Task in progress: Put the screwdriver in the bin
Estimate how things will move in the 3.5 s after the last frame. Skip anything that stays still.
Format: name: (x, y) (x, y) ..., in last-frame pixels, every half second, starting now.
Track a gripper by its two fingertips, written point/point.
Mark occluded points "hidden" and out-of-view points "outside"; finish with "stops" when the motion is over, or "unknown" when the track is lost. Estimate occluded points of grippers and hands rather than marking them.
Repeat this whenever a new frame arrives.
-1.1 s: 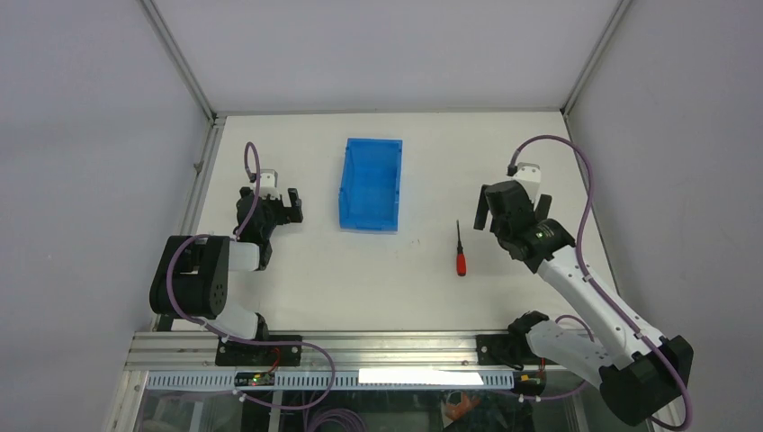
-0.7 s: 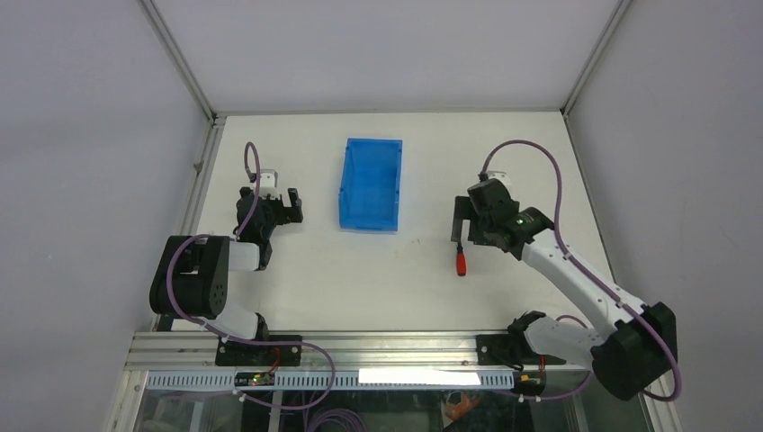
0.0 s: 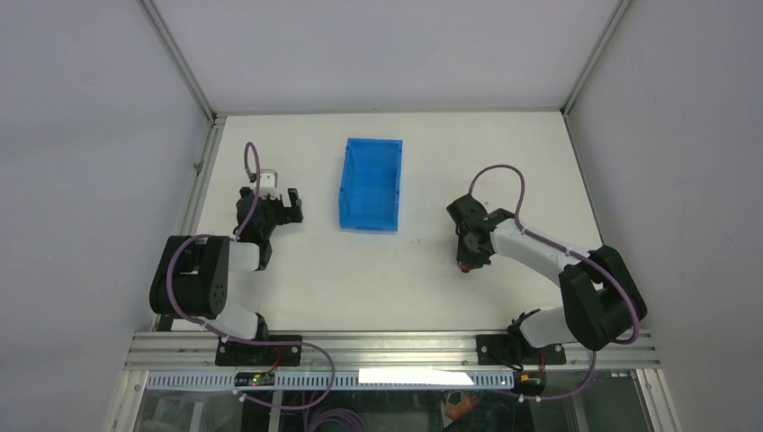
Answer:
red-handled screwdriver: (461, 247) (465, 209) hidden hidden (371, 195) (380, 197) stops
right gripper: (460, 263)/(470, 261) (445, 214)/(455, 214) (392, 178)/(402, 178) (369, 195)/(379, 193) (370, 210)/(379, 207) (362, 198)/(390, 193) (393, 173)/(440, 171) (465, 166)/(520, 171)

